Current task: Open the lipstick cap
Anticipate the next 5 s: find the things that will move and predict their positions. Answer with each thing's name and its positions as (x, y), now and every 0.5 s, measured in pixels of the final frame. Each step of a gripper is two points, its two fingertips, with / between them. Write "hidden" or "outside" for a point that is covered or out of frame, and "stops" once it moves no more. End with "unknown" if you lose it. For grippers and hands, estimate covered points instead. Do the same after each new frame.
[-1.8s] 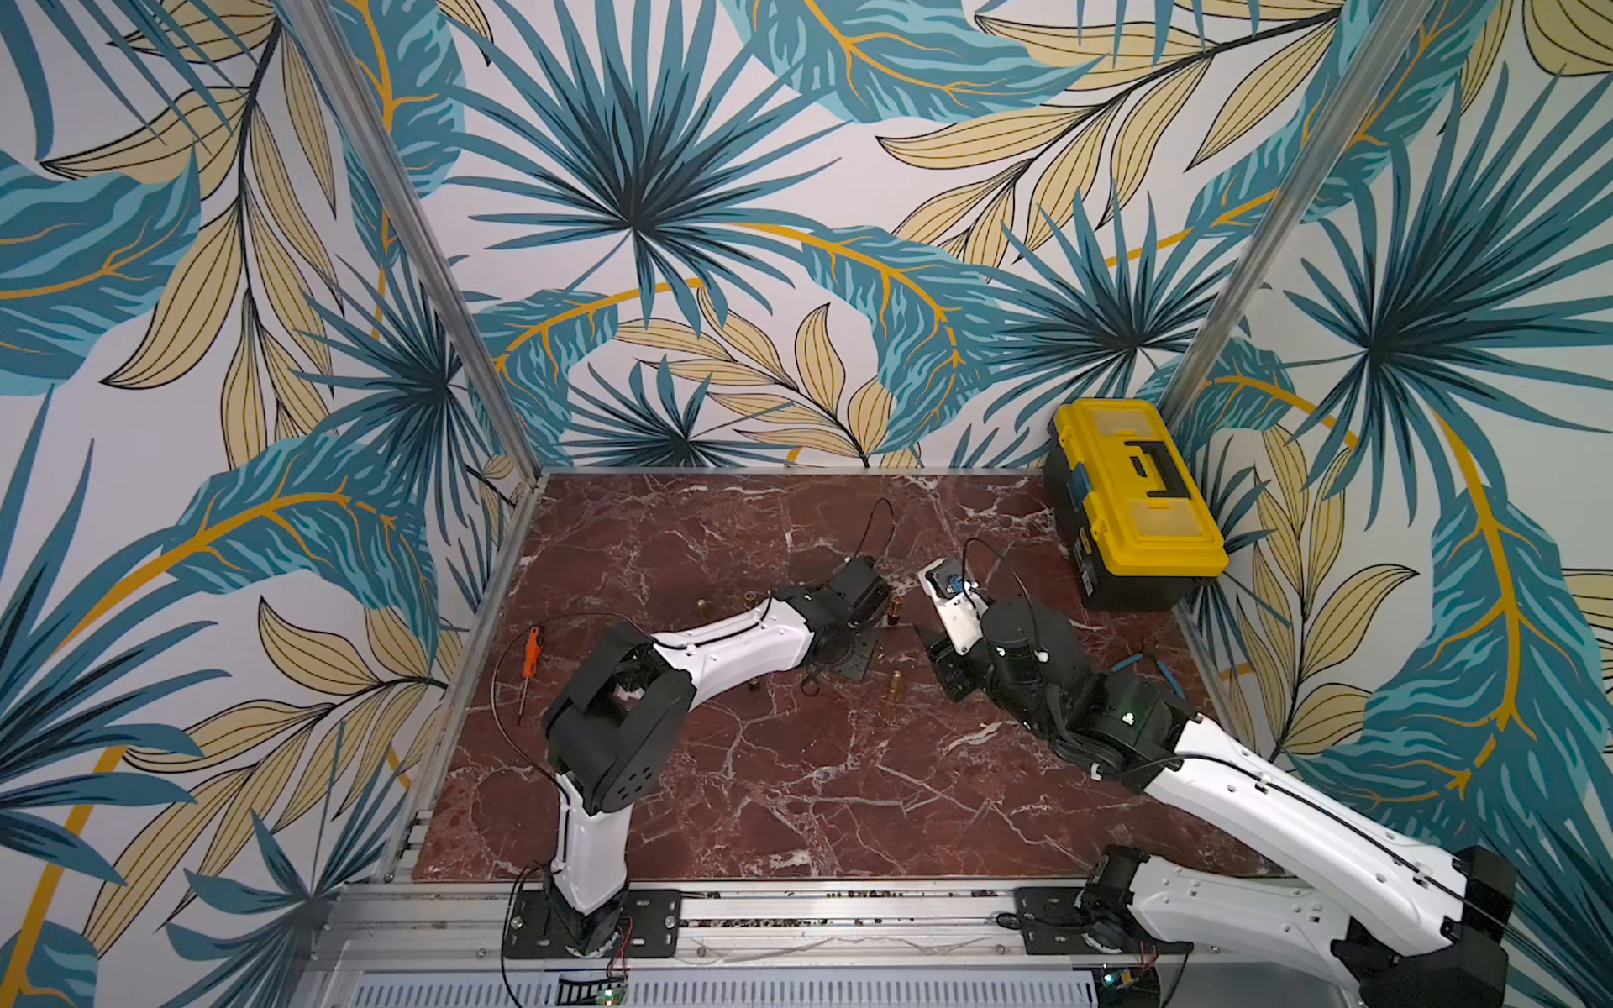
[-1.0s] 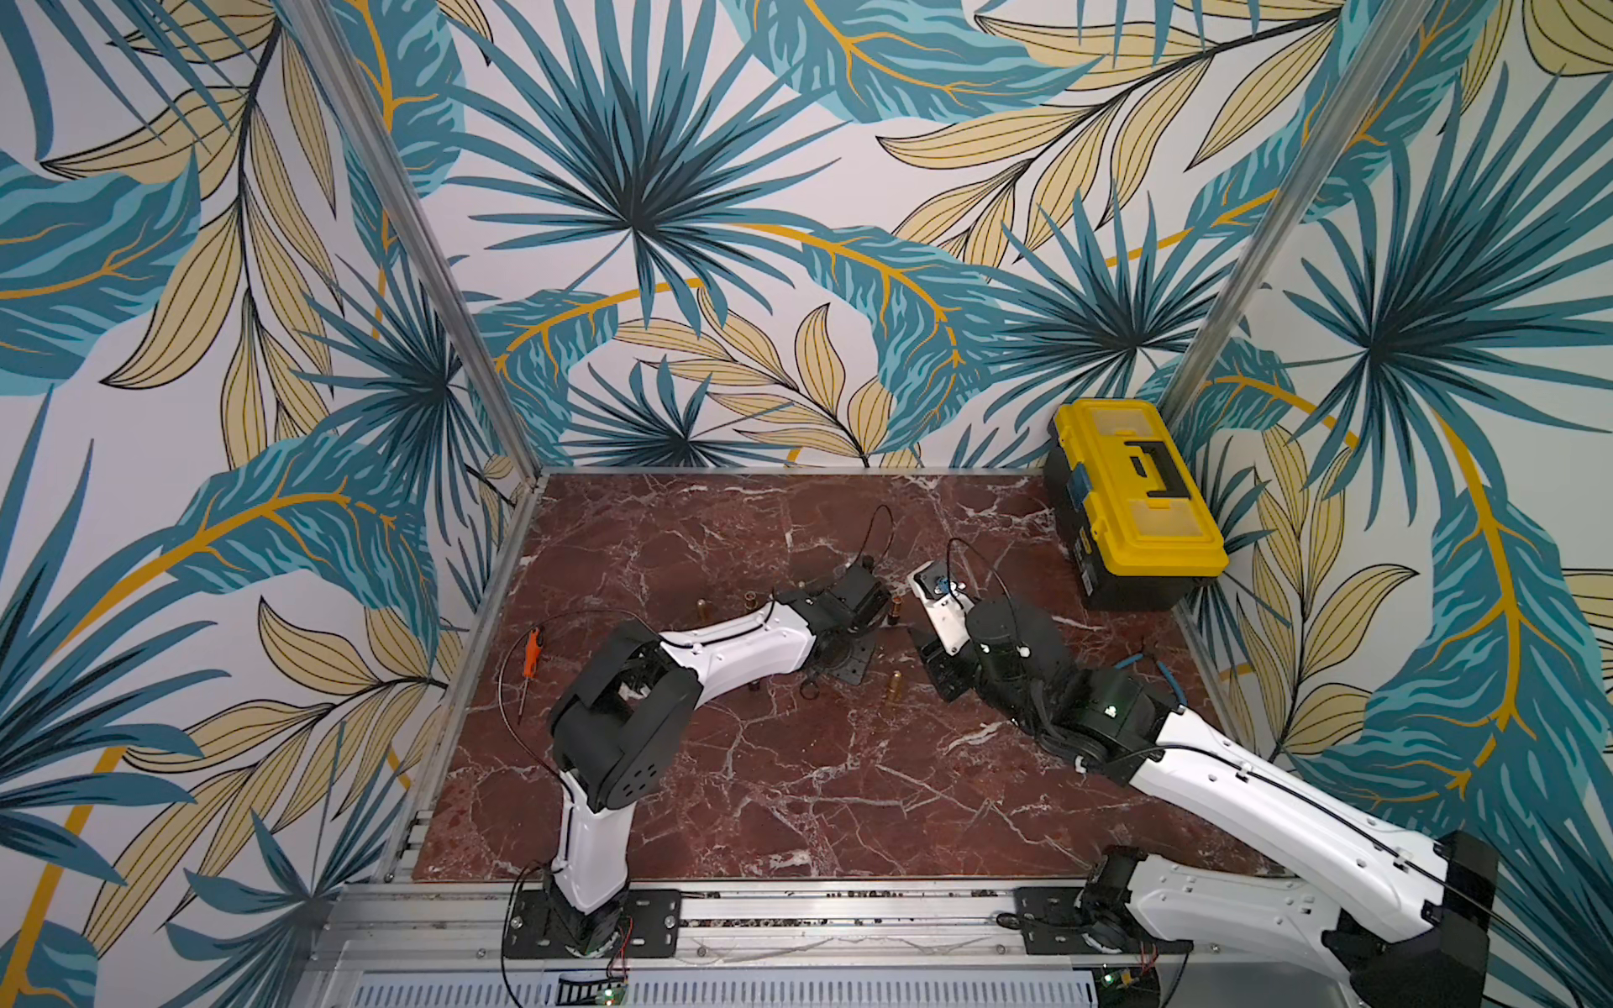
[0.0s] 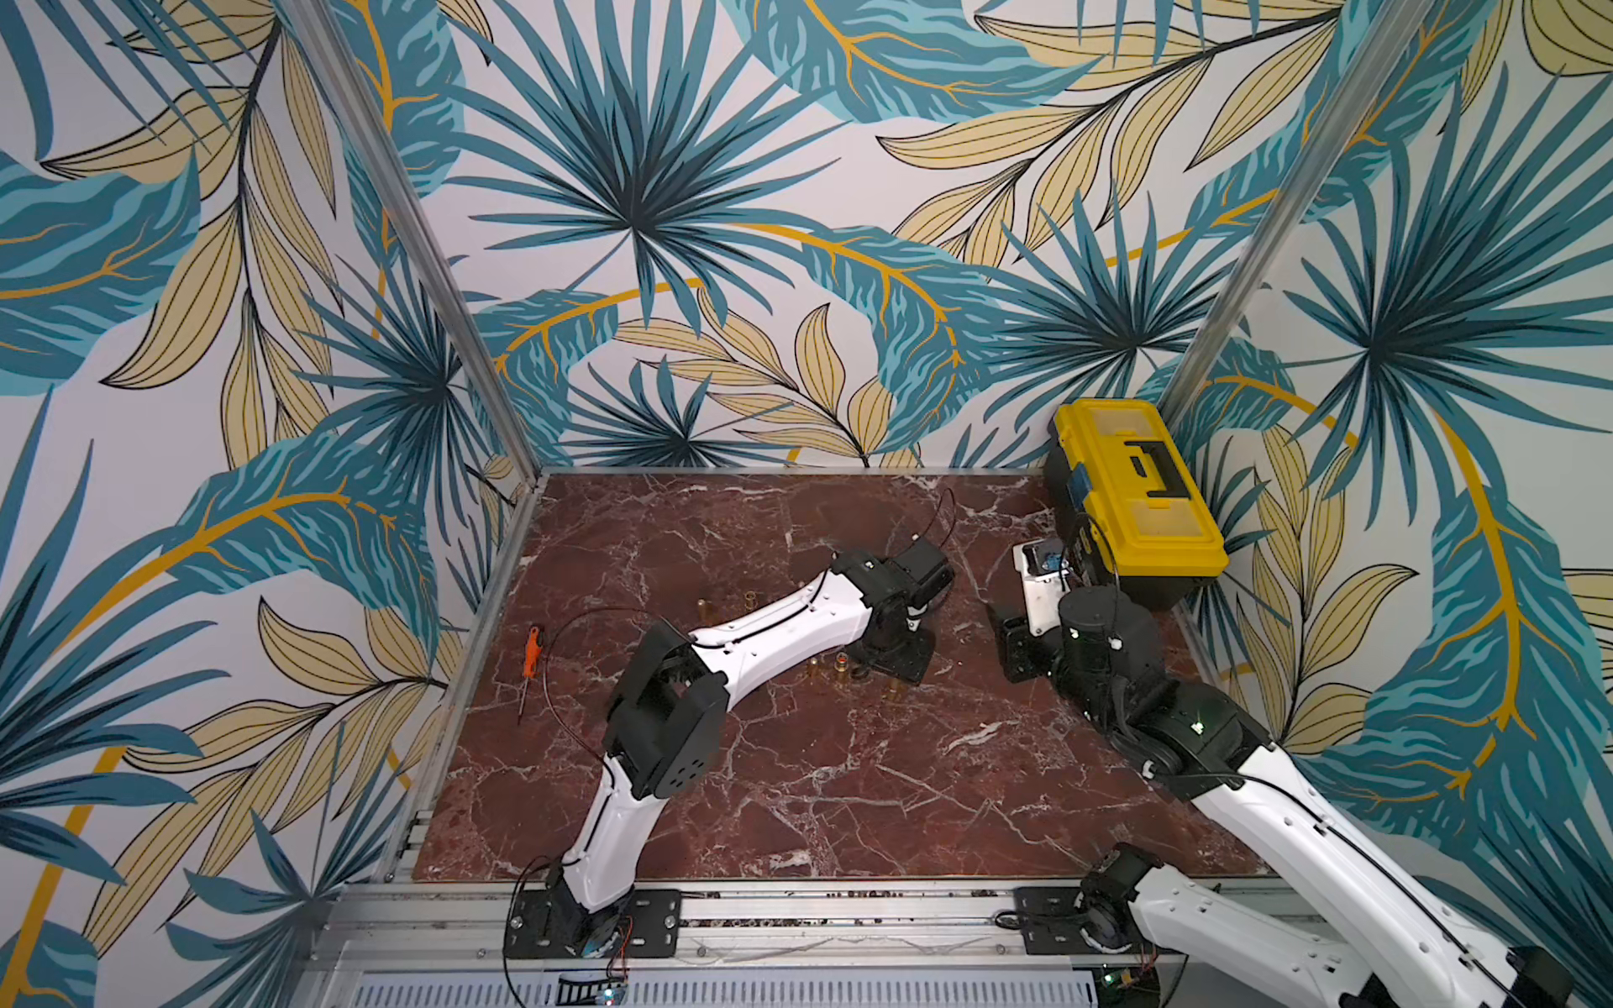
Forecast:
gold lipstick cap: hidden hidden hidden hidden hidden hidden (897, 584) (899, 610) (897, 609) (897, 606) (853, 553)
gold lipstick body: (895, 688) (895, 688) (895, 688) (895, 688) hidden hidden (900, 593) (910, 618) stops
left gripper: (912, 680)/(882, 670) (908, 688)/(884, 678) (903, 686)/(889, 678) (902, 688)/(890, 680) (905, 681)/(892, 673) (898, 631)/(896, 623) (892, 581)/(900, 574) (892, 608)/(902, 600) (892, 609)/(902, 602) (890, 604)/(900, 596) (845, 554)/(854, 545)
right gripper: (988, 617)/(1006, 607) (976, 623)/(994, 613) (973, 627)/(991, 617) (973, 627)/(991, 617) (968, 630)/(986, 620) (952, 647)/(972, 632) (929, 664)/(954, 643) (905, 643)/(935, 619) (894, 632)/(920, 613) (904, 626)/(920, 614) (909, 636)/(922, 628)

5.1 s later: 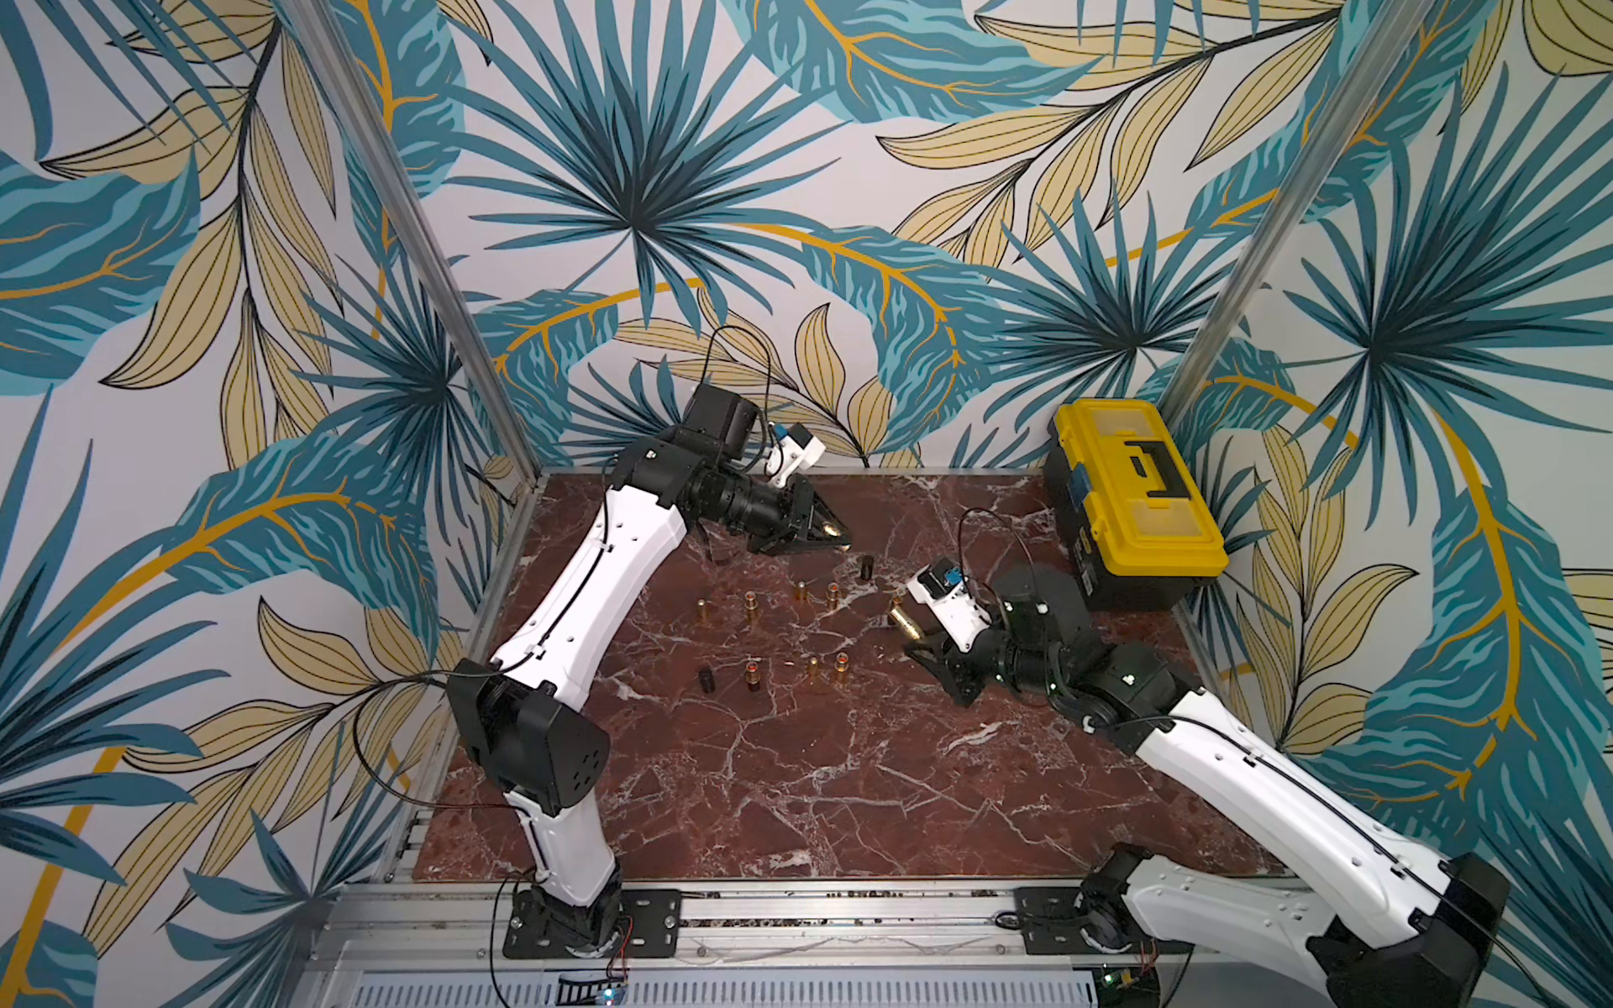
gold lipstick cap: (837, 534) (870, 585) hidden hidden hidden hidden hidden hidden (882, 663) stops
gold lipstick body: (907, 625) (971, 608) (1021, 593) (1013, 595) (1010, 596) (1007, 597) (994, 601) (974, 606) (948, 612) (929, 612) (924, 612)
left gripper: (829, 537)/(837, 527) (872, 598)/(878, 591) (900, 655)/(888, 647) (892, 664)/(879, 656) (893, 669)/(876, 659) (894, 673)/(873, 662) (893, 643)/(881, 630) (891, 589)/(896, 577) (904, 576)/(920, 561) (912, 594)/(930, 581) (912, 600)/(929, 588)
right gripper: (910, 640)/(922, 633) (968, 629)/(983, 622) (1016, 615)/(1031, 610) (1008, 618)/(1023, 610) (1005, 619)/(1020, 611) (1002, 620)/(1017, 612) (990, 623)/(1005, 615) (971, 627)/(986, 620) (946, 633)/(961, 624) (929, 633)/(944, 622) (924, 632)/(939, 621)

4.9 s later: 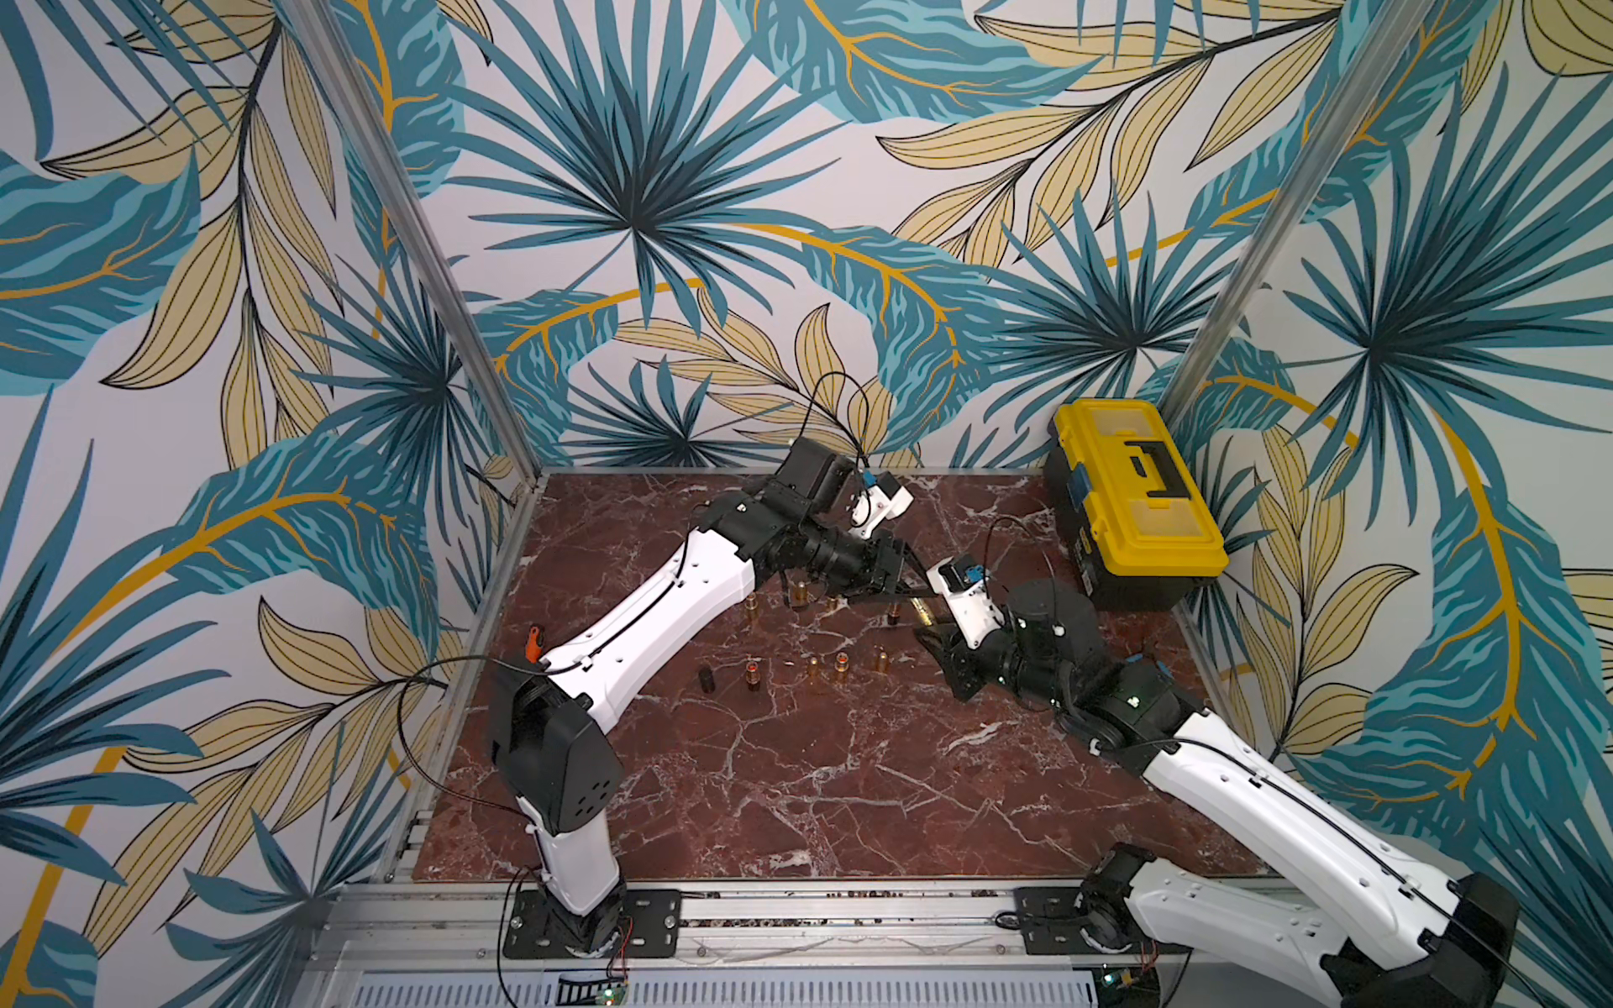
gold lipstick body: (925, 612) (923, 610) (922, 607) (905, 600) hidden hidden hidden hidden hidden hidden (922, 663)
left gripper: (912, 600)/(930, 587) (912, 600)/(925, 590) (912, 600)/(923, 592) (898, 591)/(908, 583) (915, 634)/(911, 626) (929, 670)/(916, 663) (927, 679)/(914, 670) (927, 686)/(913, 677) (932, 685)/(911, 675) (875, 664)/(858, 647) (763, 629)/(760, 599)
right gripper: (925, 633)/(940, 622) (920, 628)/(935, 618) (913, 627)/(940, 613) (946, 626)/(974, 612) (992, 617)/(1018, 608) (1006, 614)/(1030, 606) (996, 616)/(1019, 607) (991, 617)/(1014, 607) (991, 617)/(1013, 607) (982, 623)/(998, 604) (966, 633)/(969, 598)

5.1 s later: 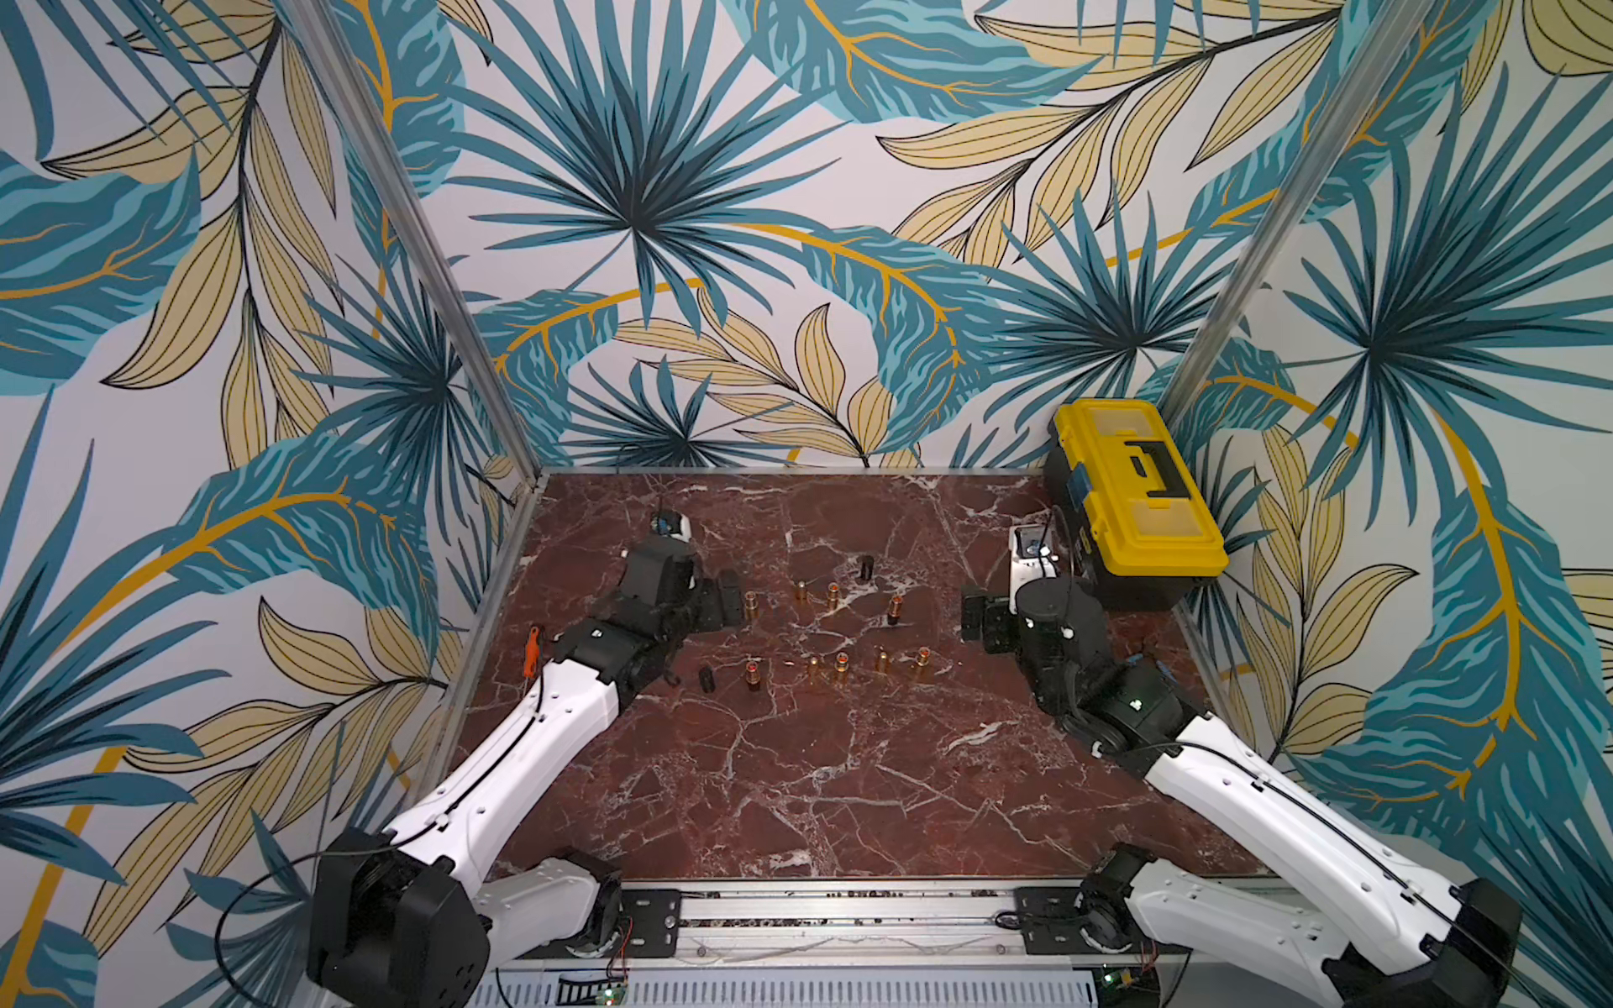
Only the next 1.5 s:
left gripper: (741, 622)/(741, 590) (698, 639)/(698, 604) (678, 655)/(678, 622) (676, 651)/(675, 618)
right gripper: (963, 635)/(963, 597) (997, 651)/(1001, 617) stops

